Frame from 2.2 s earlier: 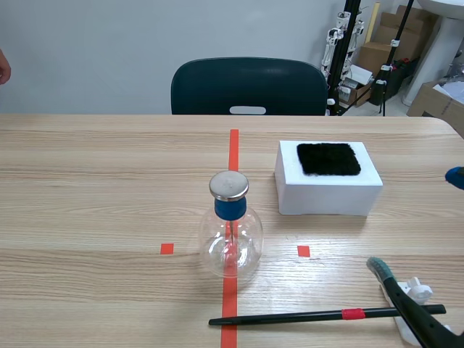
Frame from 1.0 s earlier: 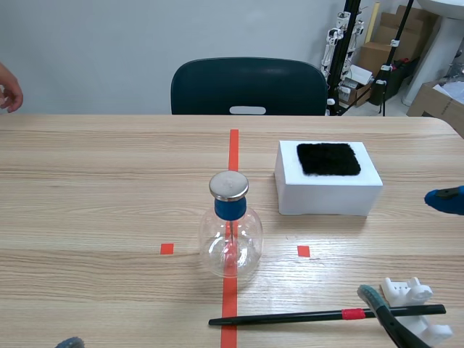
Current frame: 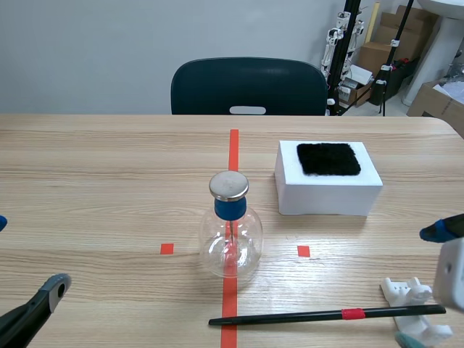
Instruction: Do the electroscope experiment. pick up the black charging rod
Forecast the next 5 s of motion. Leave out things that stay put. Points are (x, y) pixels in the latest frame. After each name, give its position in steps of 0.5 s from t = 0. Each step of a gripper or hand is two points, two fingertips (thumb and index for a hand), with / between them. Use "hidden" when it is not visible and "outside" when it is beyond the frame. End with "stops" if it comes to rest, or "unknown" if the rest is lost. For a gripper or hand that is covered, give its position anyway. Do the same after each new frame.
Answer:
hand of person in striped shirt on the right: outside (0, 94)/(9, 103) (1, 95)/(5, 104) outside (6, 90)/(11, 99) (8, 91)/(15, 101) (3, 97)/(7, 107) (0, 101)/(0, 110) (0, 97)/(1, 105) (0, 95)/(1, 103) (0, 99)/(0, 107)
robot's left gripper: (6, 228)/(63, 275) (8, 221)/(44, 269) (24, 232)/(53, 289) (24, 223)/(54, 278) (27, 238)/(49, 299) (43, 244)/(60, 310) (62, 246)/(74, 312) (84, 257)/(95, 322) (77, 251)/(92, 310) (75, 248)/(92, 302) (81, 255)/(99, 310)
robot's right gripper: (404, 345)/(423, 249) (423, 310)/(419, 220) (395, 324)/(379, 237) (416, 337)/(390, 250) (401, 345)/(376, 272) outside/(361, 286) outside/(354, 287) outside/(344, 285) outside/(334, 280) outside/(337, 293) outside/(342, 296)

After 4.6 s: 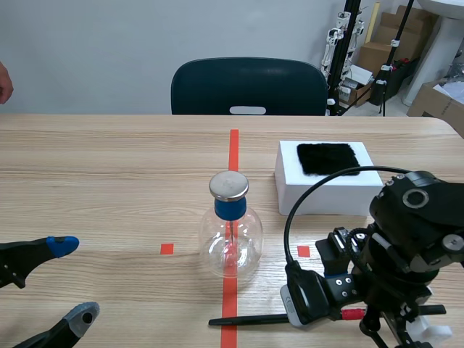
black charging rod with red band: (328, 315) (328, 315) (328, 315) (328, 315) (328, 307) (326, 304) (331, 296) (342, 280) (354, 264) (354, 277) (344, 287)
white plastic rod holder: (415, 312) (415, 312) (415, 312) (415, 312) (415, 312) (415, 311) (414, 308) (414, 305) stops
hand of person in striped shirt on the left: outside outside outside outside outside outside outside outside outside (54, 81)/(56, 90) (77, 80)/(78, 89)
hand of person in striped shirt on the right: (0, 95)/(1, 103) (0, 100)/(0, 108) (0, 101)/(0, 109) (0, 101)/(0, 110) (0, 102)/(1, 111) (0, 98)/(4, 106) (29, 89)/(35, 96) (78, 80)/(83, 88) (127, 71)/(132, 79) (192, 61)/(198, 68) (223, 57)/(230, 65)
hand of person in grey trousers on the left: outside outside outside (299, 31)/(296, 39) (269, 18)/(269, 27) outside outside outside (272, 4)/(265, 4) (283, 21)/(281, 30) outside
hand of person in grey trousers on the right: outside outside (431, 93)/(440, 101) (414, 54)/(417, 67) (408, 30)/(408, 45) outside outside outside outside (418, 44)/(418, 55) (419, 54)/(426, 64)
robot's left gripper: (75, 248)/(92, 302) (81, 256)/(99, 310) stops
robot's right gripper: outside/(337, 293) outside/(340, 294) outside/(333, 282) (359, 341)/(340, 290) (357, 334)/(342, 294) (349, 311)/(345, 300) (347, 311)/(344, 302) (362, 311)/(359, 302) (385, 271)/(382, 262) (394, 290)/(390, 280) (370, 295)/(367, 285)

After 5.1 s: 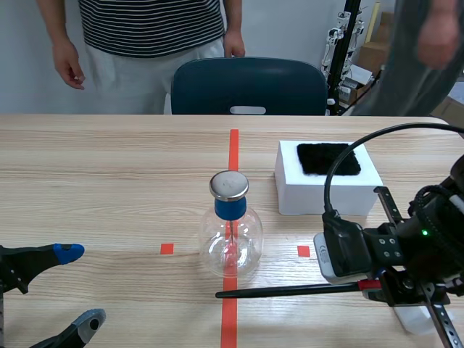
black charging rod with red band: (341, 288) (354, 238) (359, 181) (358, 147) (372, 162) (376, 164) (368, 163) (352, 194) (361, 191) stops
hand of person in striped shirt on the left: (83, 80)/(83, 88) (130, 68)/(130, 77) (174, 56)/(173, 65) (229, 50)/(227, 56) (241, 44)/(239, 51) (144, 40)/(143, 46) (91, 57)/(91, 64) outside outside outside outside
hand of person in striped shirt on the right: (228, 57)/(235, 65) (264, 54)/(268, 62) (303, 55)/(303, 62) (356, 62)/(356, 71) (355, 66)/(355, 74) (246, 58)/(254, 70) (201, 62)/(207, 73) (143, 79)/(147, 88) (104, 91)/(105, 100) (41, 103)/(45, 111) outside
hand of person in grey trousers on the left: outside outside outside outside (442, 16)/(437, 24) outside outside outside (252, 10)/(249, 18) outside (242, 28)/(240, 34)
hand of person in grey trousers on the right: (420, 57)/(428, 66) outside outside outside outside outside outside (326, 5)/(331, 11) (367, 40)/(375, 49) (247, 13)/(257, 19) (350, 29)/(353, 37)
robot's right gripper: (371, 295)/(367, 286) (382, 255)/(380, 245) (387, 202)/(388, 191) (396, 162)/(402, 148) (403, 183)/(409, 170) (404, 185)/(410, 173) (396, 184)/(401, 171) (383, 212)/(387, 199) (386, 212)/(391, 199) (394, 211)/(399, 198) (394, 211)/(399, 198)

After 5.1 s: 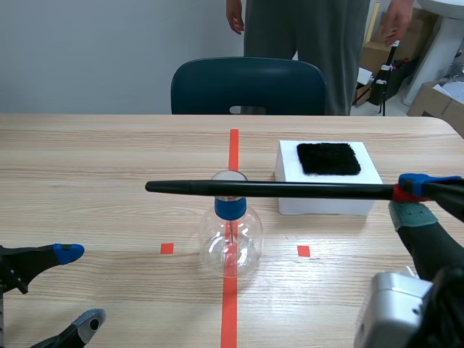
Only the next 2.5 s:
hand of person in grey trousers on the left: (242, 28)/(240, 34) (283, 43)/(278, 50) (324, 58)/(315, 67) outside outside outside
hand of person in grey trousers on the right: (384, 35)/(385, 43) (418, 32)/(416, 42) (452, 28)/(447, 40) (444, 96)/(453, 104) outside (439, 41)/(428, 51)

